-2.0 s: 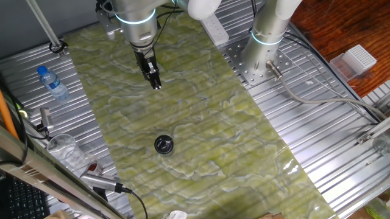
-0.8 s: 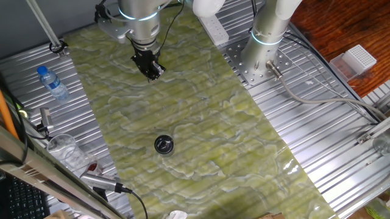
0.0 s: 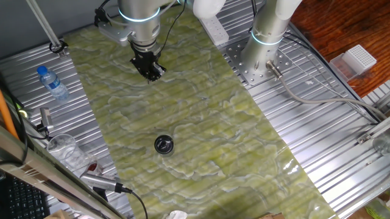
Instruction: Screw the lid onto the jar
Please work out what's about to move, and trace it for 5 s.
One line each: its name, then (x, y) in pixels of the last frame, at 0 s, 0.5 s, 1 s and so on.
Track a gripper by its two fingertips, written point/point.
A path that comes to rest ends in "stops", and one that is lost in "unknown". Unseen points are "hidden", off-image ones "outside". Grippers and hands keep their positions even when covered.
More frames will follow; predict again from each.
gripper: (150, 82)/(150, 82) (150, 83)/(150, 83) (149, 83)/(149, 83) (150, 90)/(150, 90) (152, 99)/(152, 99) (160, 114)/(160, 114) (171, 127)/(171, 127) (172, 126)/(172, 126) (174, 128)/(170, 126) (177, 133)/(161, 127) (182, 135)/(154, 126)

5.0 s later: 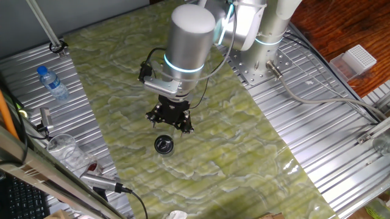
black round lid: (164, 144) (164, 144) (164, 144) (164, 144) (163, 143) (162, 141) (162, 141) (162, 142) (161, 141) (159, 140) (158, 138)
gripper: (181, 136)/(154, 126) (177, 139)/(153, 131) (175, 143)/(149, 135) (176, 144)/(149, 135) (176, 144)/(150, 136) (174, 145)/(152, 137) (171, 145)/(154, 139) (170, 146)/(154, 140) (169, 146)/(153, 139) (167, 144)/(151, 137) (166, 143)/(149, 136)

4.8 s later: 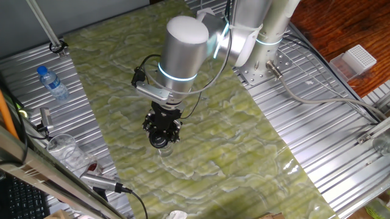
gripper: (167, 144)/(151, 136) (164, 143)/(148, 135) (164, 142)/(148, 134) (164, 142)/(148, 134) (164, 142)/(148, 134) (165, 140)/(149, 132) (166, 139)/(151, 131) (167, 139)/(150, 130) (171, 139)/(146, 125) stops

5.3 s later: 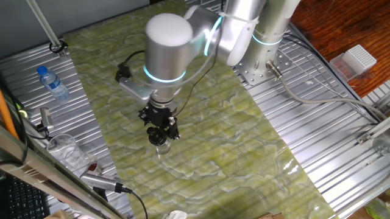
gripper: (169, 139)/(146, 124) (168, 136)/(144, 124) (166, 133)/(141, 122) (164, 131)/(139, 123) (164, 131)/(139, 126) (168, 135)/(143, 131) (170, 137)/(146, 132) (170, 136)/(146, 132) (169, 137)/(148, 132) stops

